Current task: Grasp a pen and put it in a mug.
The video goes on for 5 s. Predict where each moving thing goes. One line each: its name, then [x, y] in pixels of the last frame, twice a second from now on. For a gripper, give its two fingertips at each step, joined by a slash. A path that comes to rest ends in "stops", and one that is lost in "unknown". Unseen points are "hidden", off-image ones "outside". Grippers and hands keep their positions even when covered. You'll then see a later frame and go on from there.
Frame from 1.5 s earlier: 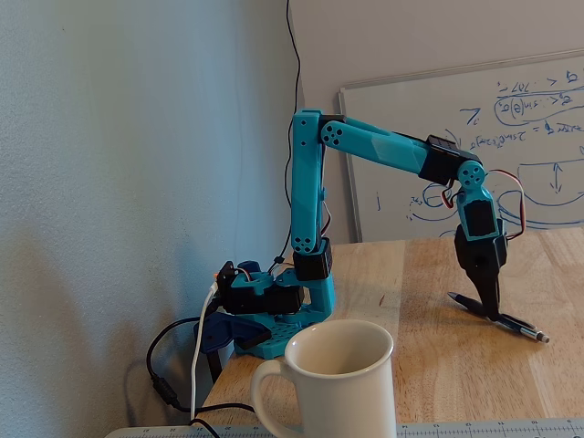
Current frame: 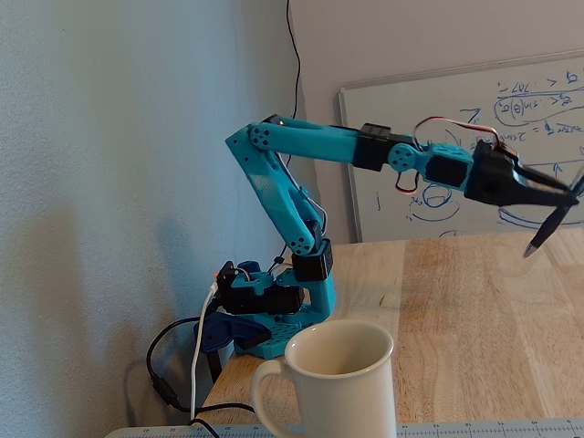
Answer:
blue and black pen: [567, 204] [510, 173] [451, 185] [408, 231] [387, 276] [370, 330] [353, 383] [347, 396] [343, 399] [339, 402] [339, 402]
gripper: [581, 194]/[580, 191] [535, 119]/[539, 120] [454, 184]/[463, 184] [399, 230]/[409, 230] [392, 264]/[402, 263] [390, 259]/[401, 259] [391, 259]/[416, 259] [404, 255]/[439, 254] [516, 235]/[522, 228] [535, 219]/[535, 219] [459, 271]/[459, 271]

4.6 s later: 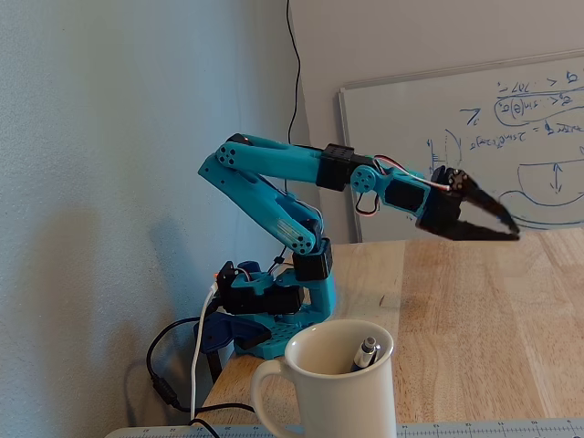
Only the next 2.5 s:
gripper: [524, 234]/[524, 234] [447, 274]/[447, 274] [411, 287]/[411, 287] [409, 306]/[409, 306] [409, 312]/[409, 312] [409, 312]/[409, 312]

